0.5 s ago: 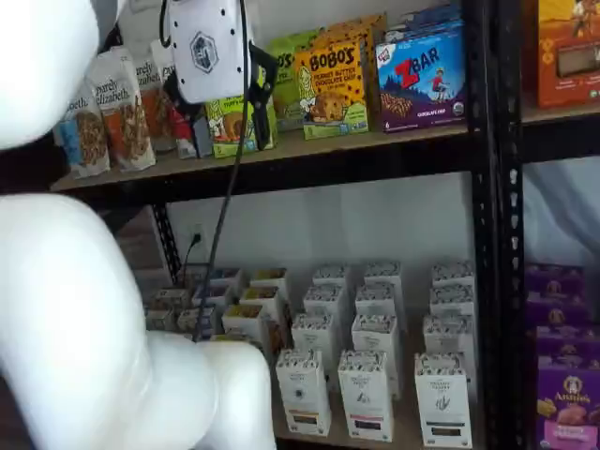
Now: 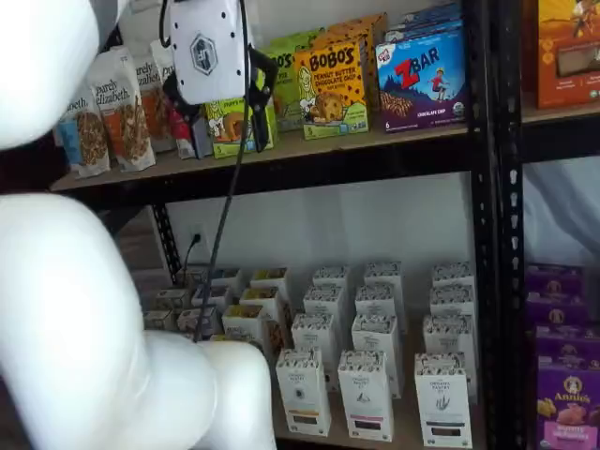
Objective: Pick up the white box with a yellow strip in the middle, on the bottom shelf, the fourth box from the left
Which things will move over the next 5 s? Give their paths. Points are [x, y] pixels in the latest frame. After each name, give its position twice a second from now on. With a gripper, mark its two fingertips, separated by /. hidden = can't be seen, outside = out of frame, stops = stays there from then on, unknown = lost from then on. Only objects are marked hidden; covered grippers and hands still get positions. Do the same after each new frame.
gripper: [203, 144]/[259, 138] [210, 154]/[263, 148] [218, 164]/[270, 158] [223, 179]/[273, 173] [225, 196]/[273, 191] [232, 214]/[277, 208] [233, 233]/[277, 228] [235, 246]/[276, 241] [237, 257]/[277, 253] [252, 268]/[291, 266] [261, 276]/[300, 276]

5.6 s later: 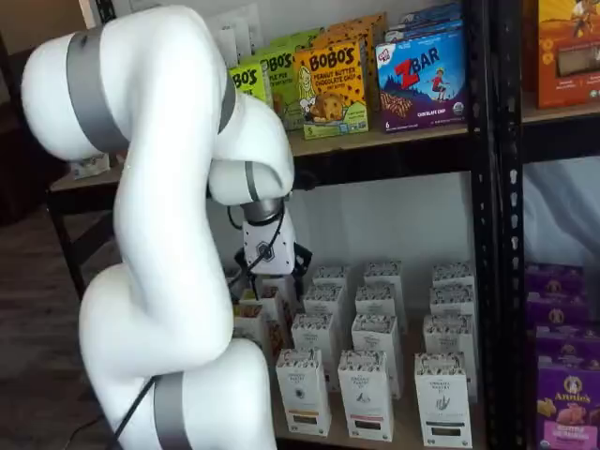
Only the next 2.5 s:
gripper: [263, 288]/[300, 288] [260, 301]/[296, 302] [257, 314]/[292, 314] [256, 322]/[291, 323] [258, 328]/[291, 329] [263, 333]/[296, 334]

